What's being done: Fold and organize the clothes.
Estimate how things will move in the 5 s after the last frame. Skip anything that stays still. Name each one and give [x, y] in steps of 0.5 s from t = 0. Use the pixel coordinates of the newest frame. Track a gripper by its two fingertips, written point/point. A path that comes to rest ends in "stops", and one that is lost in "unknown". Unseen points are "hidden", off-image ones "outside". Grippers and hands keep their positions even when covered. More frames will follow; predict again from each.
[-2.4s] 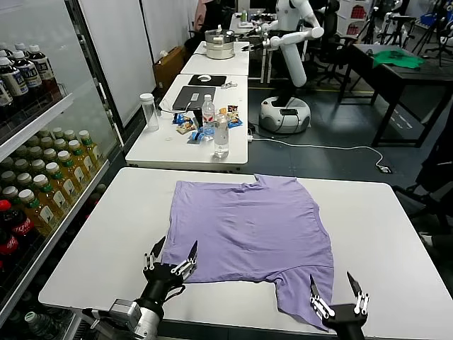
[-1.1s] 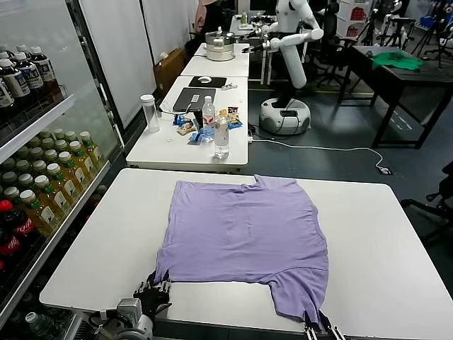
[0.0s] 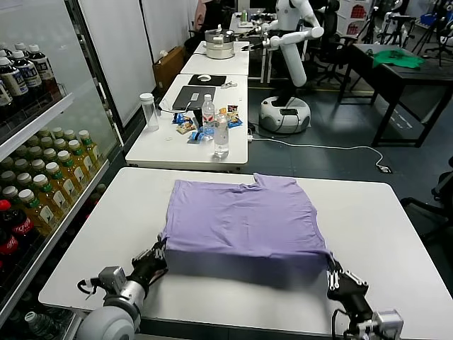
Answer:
purple T-shirt: [246, 222] [244, 216] [243, 215] [243, 215] [243, 215] [242, 215] [241, 216] [242, 221] [243, 233] [242, 247] [240, 256]
left gripper: [164, 239]/[167, 239] [166, 224]/[168, 225] [169, 222]/[172, 223] [165, 225]/[176, 227] [161, 229]/[179, 231] [163, 232]/[175, 233] [166, 235]/[169, 235] [164, 240]/[167, 241] [163, 253]/[166, 254] [161, 269]/[165, 269] [150, 272]/[159, 275]
right gripper: [327, 255]/[331, 254] [323, 227]/[326, 227] [315, 220]/[318, 220] [313, 230]/[324, 227] [312, 240]/[331, 235] [311, 245]/[324, 241] [314, 247]/[317, 246] [324, 253]/[327, 251] [332, 266]/[335, 264] [333, 289]/[336, 287] [330, 298]/[338, 296]

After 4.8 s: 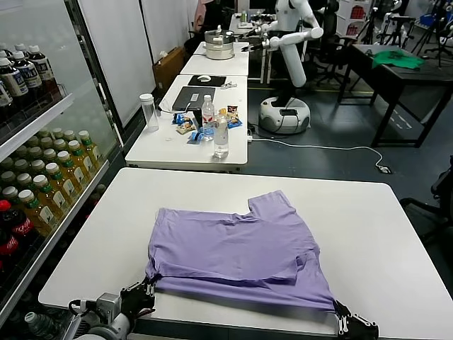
purple T-shirt: [241, 255] [239, 259] [239, 259] [239, 259] [239, 259] [239, 259] [239, 259] [239, 260] [241, 265] [242, 273] [241, 276]
left gripper: [156, 276]/[160, 276] [141, 267]/[157, 272] [133, 244]/[161, 247] [144, 223]/[170, 224] [151, 213]/[173, 214] [158, 213]/[171, 214] [166, 215]/[168, 216] [168, 212]/[171, 213] [164, 223]/[167, 224] [158, 237]/[162, 237] [150, 238]/[162, 239]
right gripper: [333, 302]/[337, 300] [325, 293]/[338, 290] [307, 255]/[336, 249] [285, 218]/[310, 214] [273, 202]/[293, 199] [272, 200]/[285, 199] [275, 202]/[279, 200] [285, 200]/[287, 199] [306, 214]/[308, 213] [319, 242]/[323, 240] [318, 256]/[328, 251]

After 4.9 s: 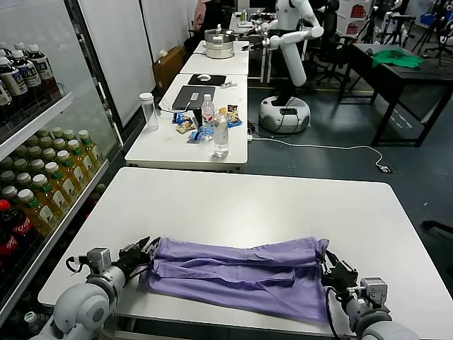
purple T-shirt: [241, 276] [241, 276] [241, 276] [228, 272] [181, 262] [181, 257] [197, 260] [206, 264] [206, 264] [206, 264] [202, 259]
left gripper: [150, 237]/[160, 237] [150, 245]/[168, 245] [149, 254]/[176, 254] [142, 252]/[152, 253] [100, 234]/[103, 235] [128, 218]/[132, 219] [181, 218]/[187, 217] [223, 224]/[234, 220] [183, 231]/[209, 228] [159, 242]/[185, 242] [163, 247]/[172, 249]
right gripper: [319, 255]/[326, 249] [315, 259]/[334, 255] [311, 263]/[342, 261] [311, 262]/[342, 260] [311, 261]/[343, 259] [311, 264]/[342, 263] [310, 265]/[341, 263] [309, 263]/[340, 261] [308, 261]/[339, 260] [311, 262]/[342, 261] [311, 261]/[343, 260]

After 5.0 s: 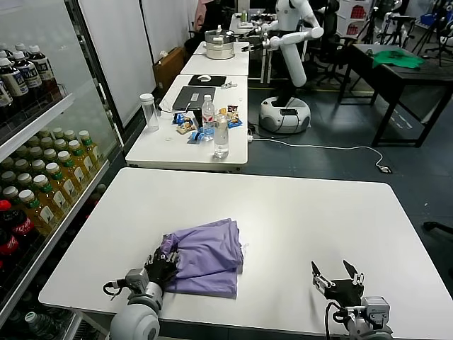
purple T-shirt: [202, 259] [170, 239] [137, 220] [157, 224] [191, 234] [203, 242] [211, 250] [214, 252] [217, 246] [227, 234] [243, 224]
left gripper: [163, 247]/[172, 249] [145, 219]/[152, 220] [127, 191]/[131, 192] [162, 197]/[165, 199] [209, 213]/[213, 214] [208, 223]/[221, 226] [194, 231]/[220, 237] [179, 234]/[211, 241] [173, 233]/[204, 240] [169, 234]/[199, 240] [167, 233]/[198, 238]
right gripper: [311, 261]/[343, 260] [308, 259]/[340, 258] [305, 256]/[337, 255] [304, 253]/[335, 252] [302, 249]/[333, 248] [287, 252]/[316, 248] [267, 256]/[294, 249] [251, 249]/[273, 249] [255, 245]/[260, 244] [262, 228]/[267, 227] [274, 204]/[284, 202]

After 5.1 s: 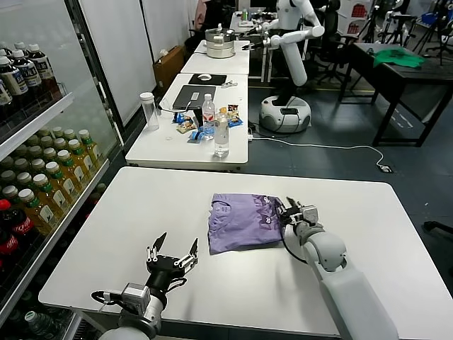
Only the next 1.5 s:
left gripper: [166, 232]/[197, 238] [164, 230]/[195, 236] [161, 229]/[192, 236] [157, 228]/[188, 234]
right gripper: [277, 199]/[287, 197] [291, 209]/[319, 204] [305, 235]/[338, 231] [314, 235]/[350, 232]

